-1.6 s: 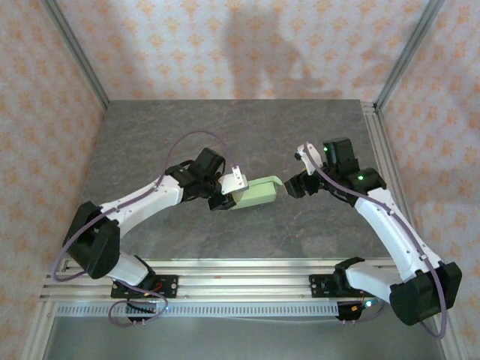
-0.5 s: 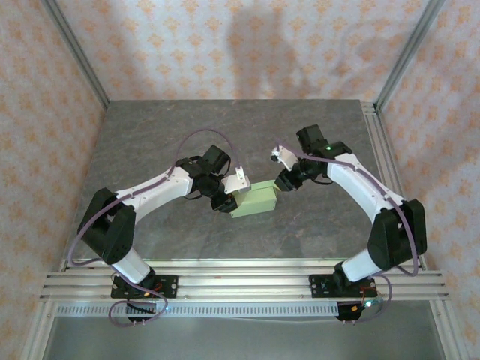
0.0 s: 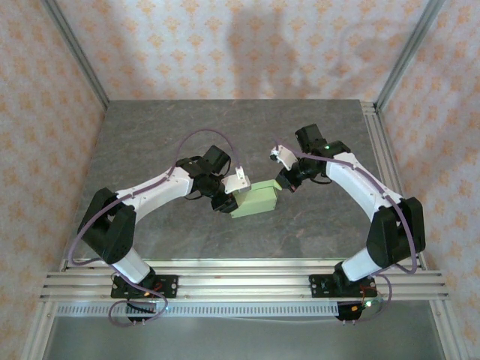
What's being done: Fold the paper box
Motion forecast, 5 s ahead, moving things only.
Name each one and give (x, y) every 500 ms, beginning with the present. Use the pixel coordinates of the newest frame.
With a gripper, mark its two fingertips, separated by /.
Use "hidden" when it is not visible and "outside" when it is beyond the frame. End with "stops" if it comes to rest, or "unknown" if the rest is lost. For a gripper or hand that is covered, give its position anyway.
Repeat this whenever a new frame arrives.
robot's left gripper: (234, 200)/(236, 207) (234, 197)/(237, 205) (236, 196)/(240, 203) (235, 188)/(245, 204) (228, 172)/(249, 188) (223, 180)/(235, 188) (224, 185)/(230, 189) (229, 184)/(231, 185) (231, 182)/(231, 182) (233, 182)/(233, 182) (236, 192)/(236, 192)

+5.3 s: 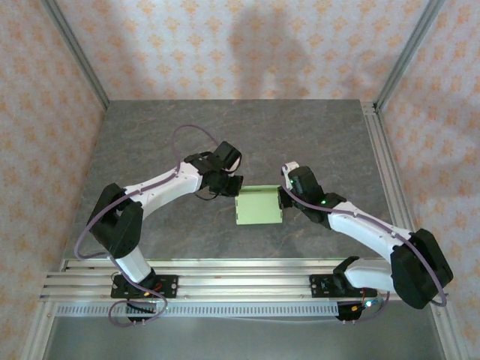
robot's left gripper: (236, 191)/(236, 191) (234, 184)/(243, 185) (228, 176)/(249, 180) (229, 182)/(246, 200) (236, 190)/(247, 209) (242, 195)/(248, 211) (244, 200)/(248, 211) (245, 200)/(248, 209) (244, 196)/(247, 205) stops
robot's right gripper: (281, 189)/(281, 189) (283, 187)/(283, 186) (284, 186)/(284, 186) (284, 186)/(285, 186) (284, 186)/(284, 186) (285, 189)/(285, 188) (284, 189)/(284, 189) (282, 189)/(286, 188) (279, 188)/(298, 182) (285, 165)/(300, 172) (281, 180)/(290, 185)

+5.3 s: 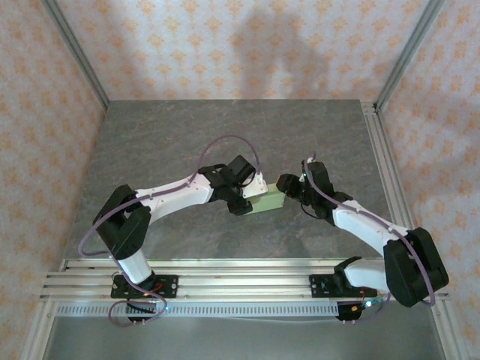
light green paper box: (263, 200) (261, 200) (260, 200) (261, 199) (263, 198) (264, 198) (264, 198) (264, 198) (260, 192) (254, 183) (251, 177)
robot's left gripper: (242, 192)/(247, 207) (244, 184)/(256, 208) (242, 179)/(256, 194) (241, 190)/(249, 197) (244, 189)/(250, 194) (244, 187)/(252, 194) (246, 173)/(263, 190) (246, 190)/(254, 207) (243, 191)/(247, 199) (233, 177)/(237, 187) (229, 176)/(234, 194)
robot's right gripper: (280, 182)/(289, 186) (280, 183)/(290, 185) (280, 183)/(291, 184) (280, 183)/(290, 184) (278, 185)/(291, 187) (281, 185)/(289, 187) (281, 177)/(297, 183) (288, 179)/(306, 186) stops

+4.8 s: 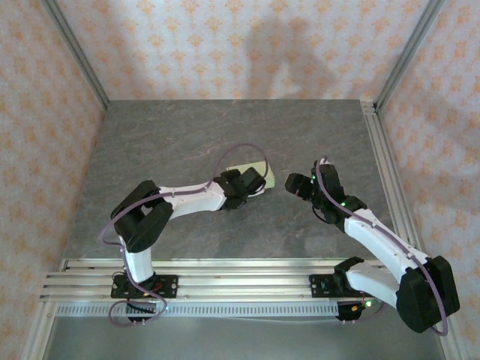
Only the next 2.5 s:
robot's left gripper: (232, 176)/(236, 193) (216, 174)/(225, 191) (202, 158)/(224, 174) (155, 159)/(182, 164) (146, 169)/(173, 169) (146, 167)/(172, 166)
robot's right gripper: (291, 180)/(309, 187) (290, 180)/(308, 187) (296, 166)/(321, 172) (325, 164)/(351, 170) stops

